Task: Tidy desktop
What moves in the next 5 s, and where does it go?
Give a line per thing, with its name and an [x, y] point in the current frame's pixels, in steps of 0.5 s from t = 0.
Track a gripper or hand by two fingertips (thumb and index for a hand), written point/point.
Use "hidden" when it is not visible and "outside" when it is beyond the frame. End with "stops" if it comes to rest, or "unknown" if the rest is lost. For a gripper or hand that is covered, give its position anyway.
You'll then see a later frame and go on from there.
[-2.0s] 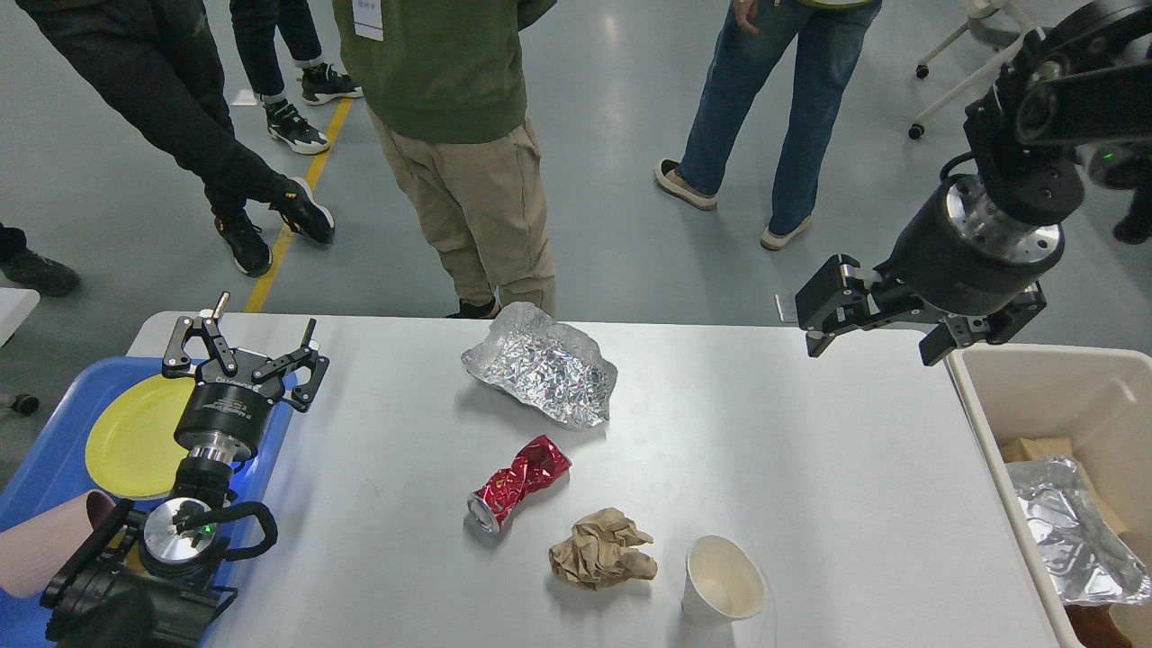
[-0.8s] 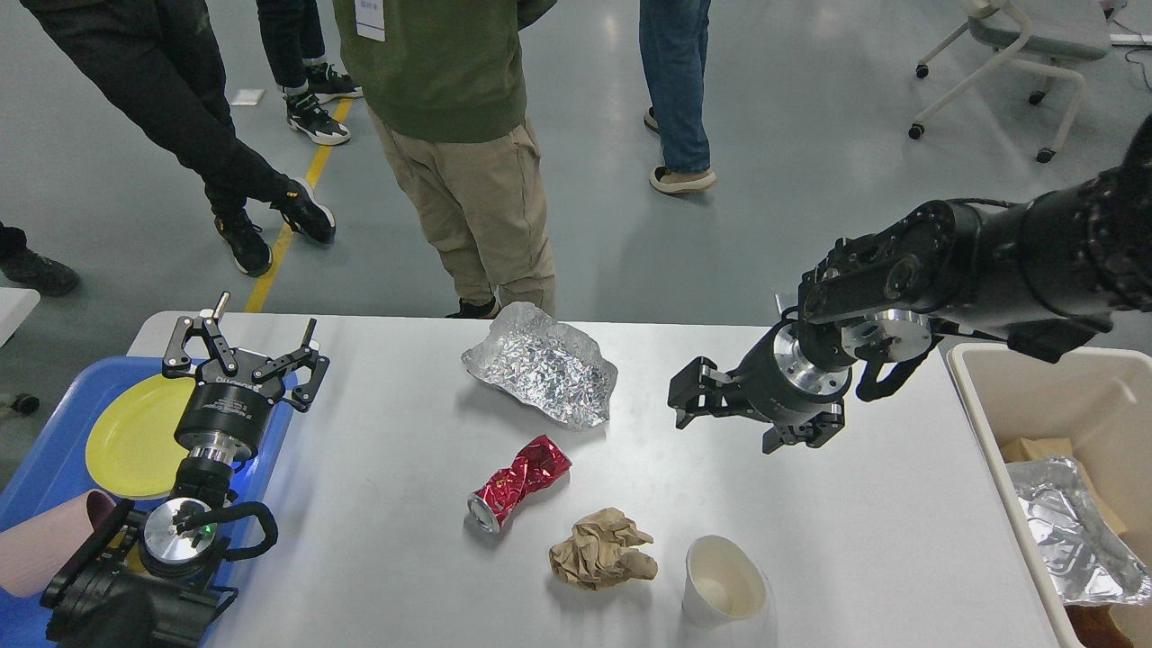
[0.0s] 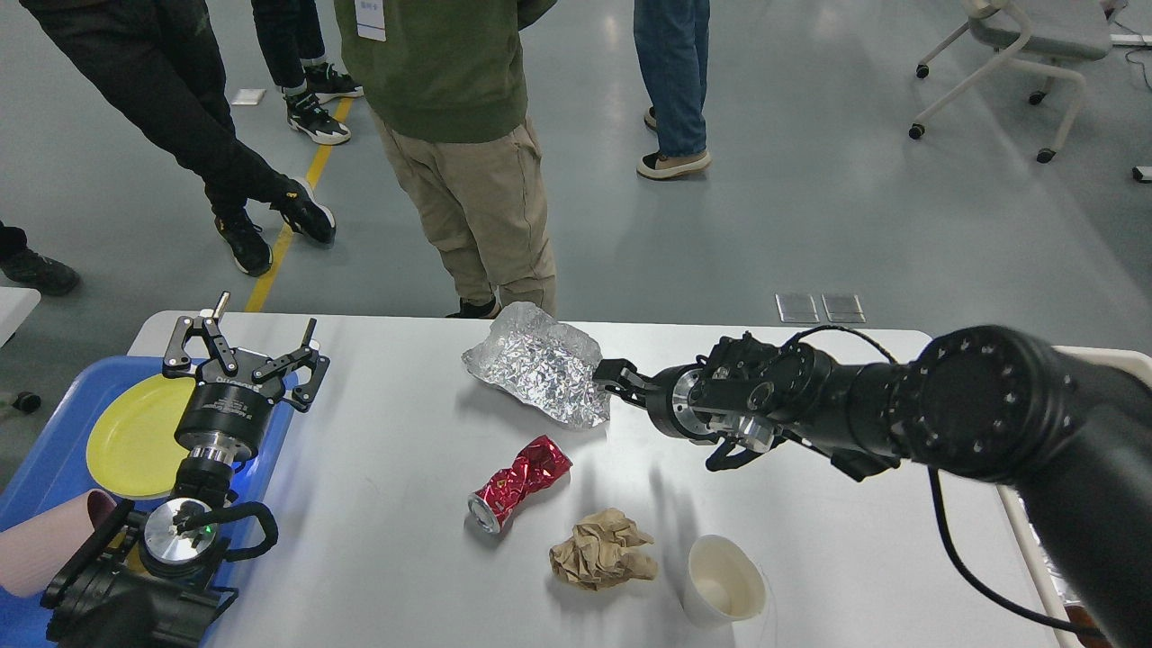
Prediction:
crumpled aluminium foil tray: [540, 365] [540, 365] [540, 365] [540, 365] [540, 365] [651, 441] [683, 460] stops
human hand: outside outside outside outside [373, 214]/[378, 230] [483, 299]/[484, 320] [208, 61]/[224, 79] outside outside outside outside
robot's right gripper: [601, 384]/[657, 418] [601, 361]/[652, 397] [568, 373]/[617, 407] [565, 374]/[617, 407] [592, 379]/[653, 407] [706, 398]/[787, 411] [858, 387]/[968, 409] [854, 410]/[973, 422] [822, 457]/[934, 472] [723, 537]/[813, 547] [707, 569]/[782, 575]

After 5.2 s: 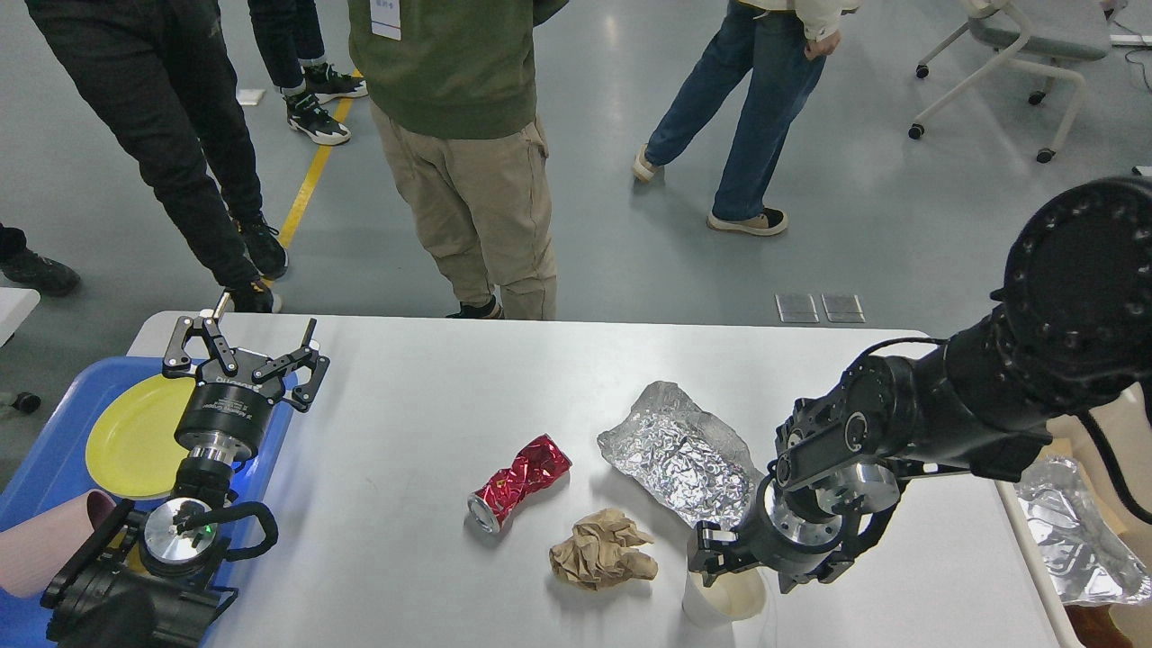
white paper cup: [722, 581] [720, 583] [738, 534] [767, 468] [807, 401] [931, 368] [1079, 422] [1127, 517] [1102, 557] [1077, 597] [1071, 614]
robot's right gripper: [712, 581]/[778, 585] [735, 594]/[744, 594] [737, 602]/[737, 602] [764, 547]/[764, 547] [853, 407]/[853, 407] [955, 375]/[955, 375] [1142, 443]/[1142, 443] outside [1106, 612]/[1106, 612] [1086, 572]/outside [1103, 544]/outside

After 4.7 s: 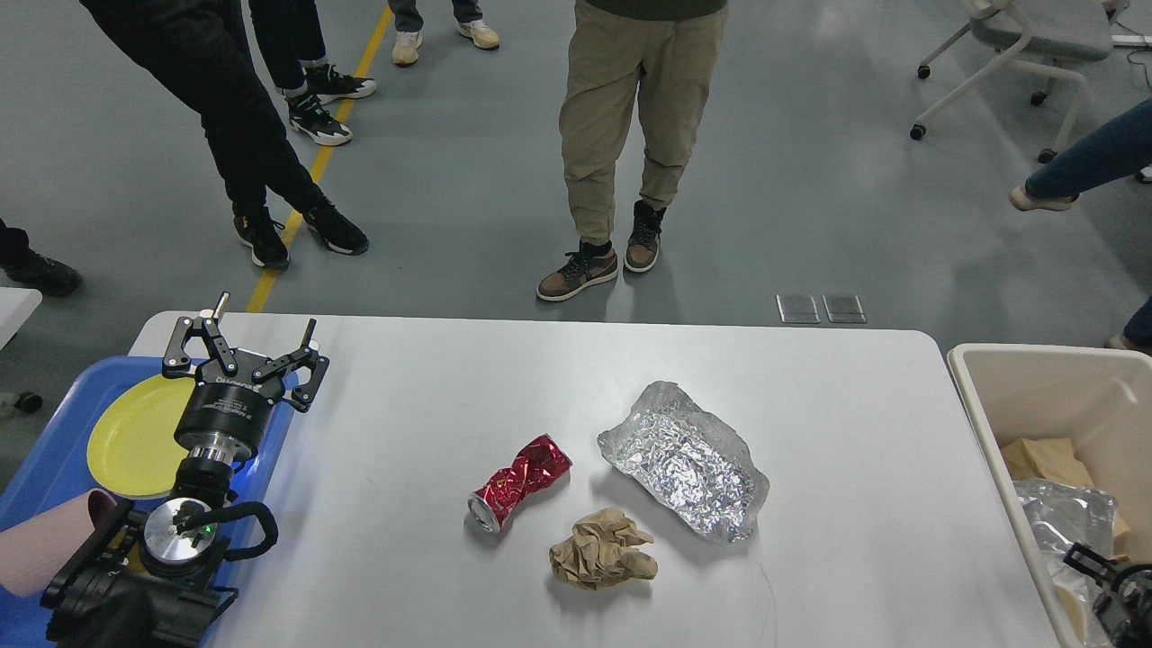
crumpled aluminium foil tray: [684, 461] [684, 461] [684, 461] [684, 461] [684, 461] [684, 461] [684, 461] [684, 461] [684, 461] [697, 450] [720, 432]
robot's right gripper: [1089, 565]/outside [1106, 509]/outside [969, 373]/[1066, 391] [858, 377]/[965, 377] [819, 414]/[927, 413] [759, 406]/[846, 426] [751, 456]/[826, 482] [715, 483]/[780, 526] [721, 509]/[764, 540] [739, 535]/[739, 535] [738, 546]/[738, 546]

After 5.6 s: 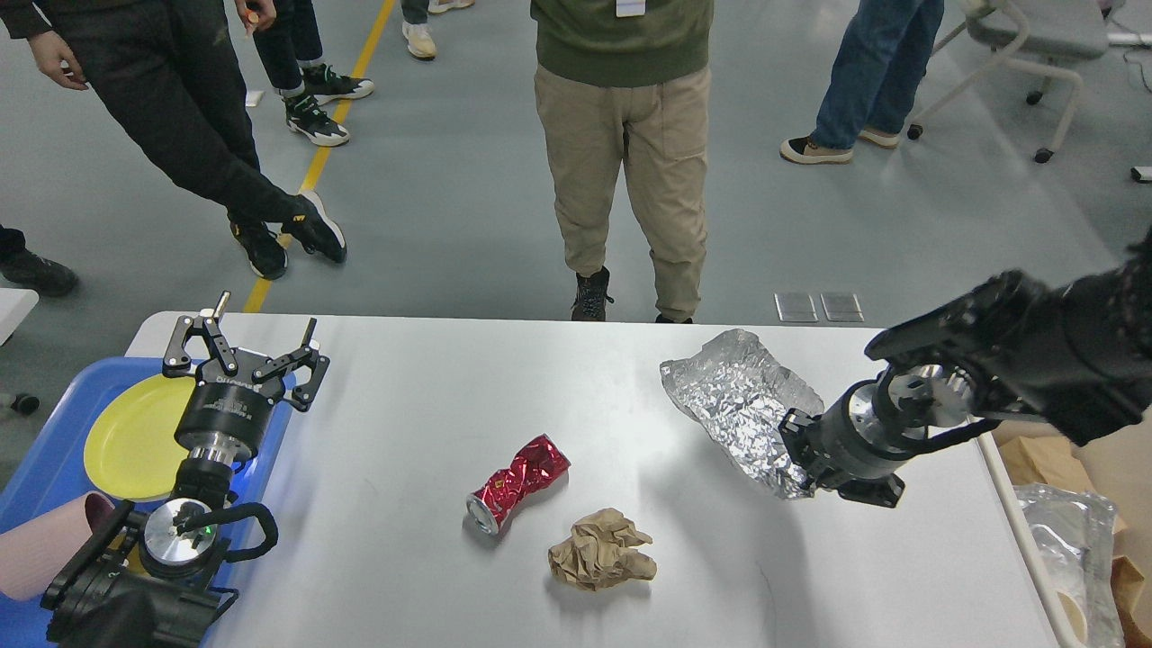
crumpled aluminium foil tray: [747, 410] [769, 380] [870, 348] [1137, 396] [1100, 481] [1087, 516] stops
crushed red can: [518, 482] [518, 482] [518, 482] [518, 482] [518, 482] [518, 482] [518, 482] [637, 459] [809, 466] stops
crumpled brown paper ball: [601, 551] [601, 551] [601, 551] [601, 551] [601, 551] [601, 551] [601, 551] [601, 551] [601, 551] [669, 549] [731, 546]
human hand: outside outside outside outside outside [81, 130]/[101, 148] [322, 239]/[328, 288] [568, 381]/[585, 413] [697, 402]/[708, 445] [544, 410]/[547, 473] [351, 214]/[354, 242]
robot's right gripper: [809, 483]/[809, 483] [871, 447]/[871, 447] [978, 423]/[978, 423] outside outside [1117, 594]/outside [1111, 581]/outside [1138, 520]/outside [1065, 407]/outside [898, 373]/[1016, 381] [851, 399]/[972, 396]

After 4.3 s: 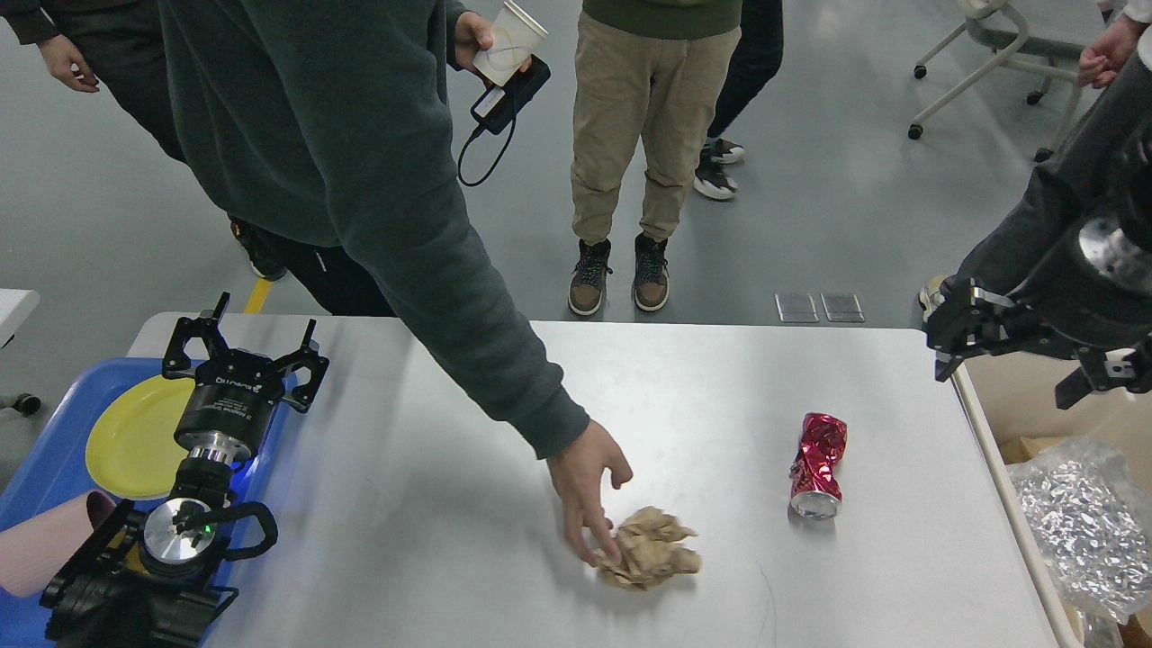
crumpled brown paper ball: [646, 551] [708, 547] [740, 546] [738, 547] [739, 547] [738, 555] [736, 567] [732, 577] [727, 575] [787, 491] [899, 439]
human hand: [617, 484]/[619, 560] [423, 288]/[426, 329] [238, 187]/[234, 207] outside outside outside outside outside outside outside outside
robot's right gripper: [958, 378]/[1071, 402] [860, 394]/[981, 390] [852, 394]/[972, 392] [822, 429]/[923, 437] [738, 500]/[821, 507] [722, 548]/[786, 558] [726, 555]/[748, 560] [740, 569]/[740, 569] [736, 564]/[736, 564] [809, 480]/[809, 480] [866, 424]/[866, 424]

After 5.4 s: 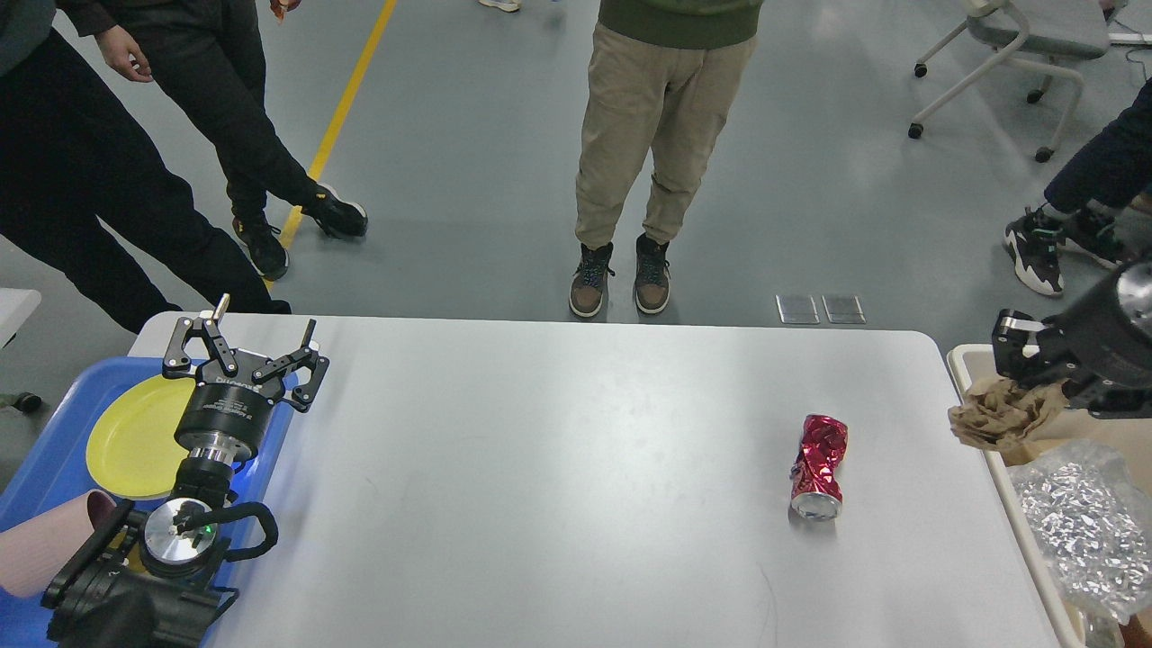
crumpled aluminium foil tray: [1087, 522] [1087, 523] [1087, 526] [1087, 527] [1089, 533] [1095, 550] [1099, 559] stops
crumpled brown paper ball: [1004, 412] [1135, 494] [1114, 548] [1111, 567] [1106, 578] [1104, 601] [1110, 614] stops
robot's right gripper: [1054, 405]/[1054, 405] outside [1129, 544]/[1129, 544] [1144, 559]/[1150, 564] [1124, 525]/outside [1123, 523]/outside [1112, 455]/outside [961, 368]/[1073, 392] [872, 364]/[990, 376] [869, 380]/[988, 391] [861, 386]/[979, 401]

